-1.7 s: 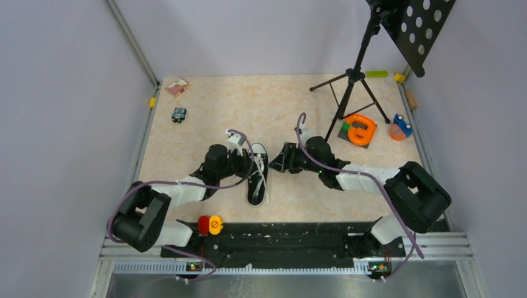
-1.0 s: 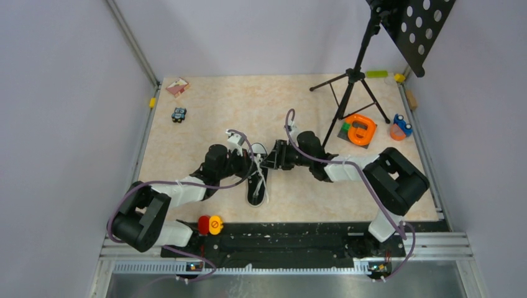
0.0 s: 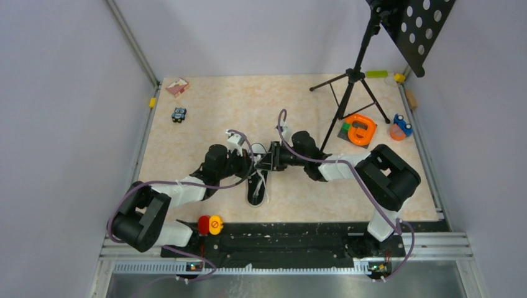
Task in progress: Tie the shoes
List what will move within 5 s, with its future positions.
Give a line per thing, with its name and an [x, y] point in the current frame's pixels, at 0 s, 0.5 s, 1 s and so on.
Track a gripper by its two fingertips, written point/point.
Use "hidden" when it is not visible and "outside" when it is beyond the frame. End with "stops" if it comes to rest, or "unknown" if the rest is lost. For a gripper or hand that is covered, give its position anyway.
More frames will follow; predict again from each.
robot's right gripper: [255, 167]/[257, 166] [255, 166]/[256, 166] [256, 166]/[256, 166] [262, 165]/[262, 165] [265, 160]/[265, 160] [271, 164]/[271, 164] [264, 162]/[264, 162] stops

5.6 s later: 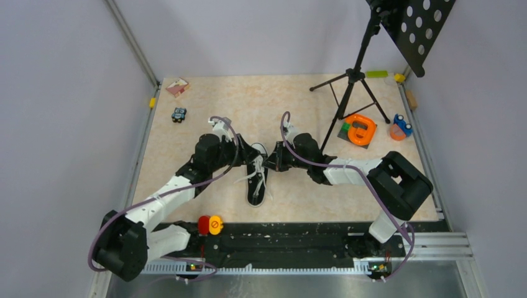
robot's left gripper: [250, 153]/[259, 152] [254, 154]/[257, 152] [259, 159]/[259, 159] [256, 161]/[256, 161] [252, 162]/[252, 162] [252, 165]/[255, 162] [254, 165]/[257, 163] [259, 160]/[259, 160] [264, 149]/[265, 148] [266, 160]/[267, 159] [263, 165]/[264, 164]

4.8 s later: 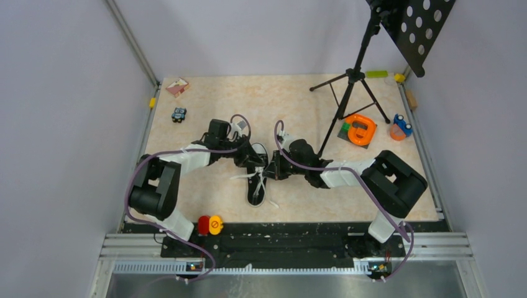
robot's left gripper: [264, 164]/[265, 163] [261, 167]/[263, 165] [259, 163]/[261, 162] [256, 167]/[256, 167] [256, 171]/[256, 171] [257, 169]/[257, 169] [261, 169]/[261, 169] [263, 170]/[263, 170] [258, 174]/[258, 174] [257, 168]/[258, 167] [261, 170]/[263, 170]

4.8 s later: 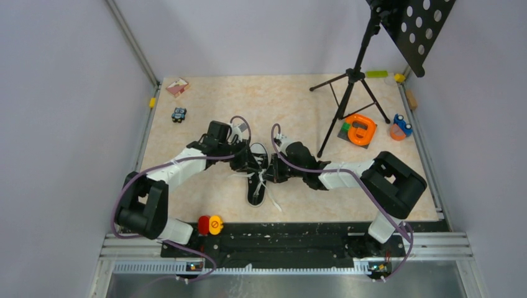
robot's left gripper: [259, 170]/[261, 169] [262, 169]/[264, 169] [262, 171]/[264, 170] [264, 172]/[264, 172] [263, 168]/[263, 168] [256, 169]/[256, 169] [252, 173]/[252, 173] [252, 172]/[256, 168] [254, 168]/[256, 166] [256, 169]/[256, 169] [251, 178]/[254, 176]

